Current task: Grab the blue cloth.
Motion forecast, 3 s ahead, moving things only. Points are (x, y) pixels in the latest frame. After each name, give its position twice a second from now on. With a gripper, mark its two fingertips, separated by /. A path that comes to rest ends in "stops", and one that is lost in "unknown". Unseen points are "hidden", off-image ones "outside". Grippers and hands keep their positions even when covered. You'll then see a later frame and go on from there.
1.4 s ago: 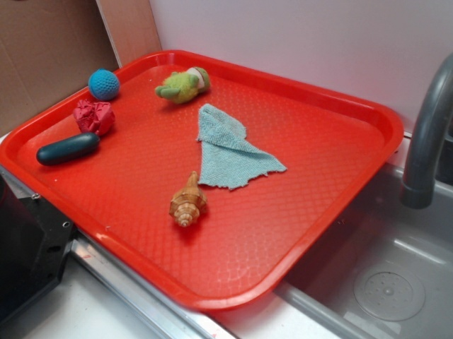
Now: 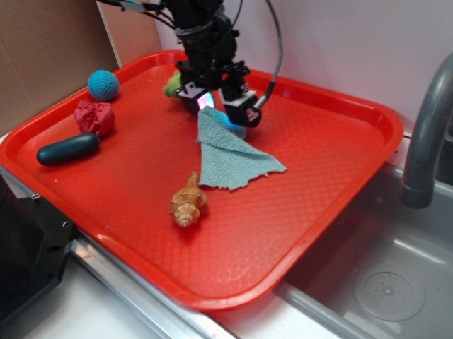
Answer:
light blue cloth: (232, 152) (232, 153) (231, 154) (230, 154) (219, 151) (181, 128) (133, 76)
robot's right gripper: (209, 119)/(245, 124) (223, 114)/(256, 124) (176, 102)/(216, 119) (195, 114)/(239, 124) (185, 144)/(215, 151) (167, 111)/(180, 115) outside

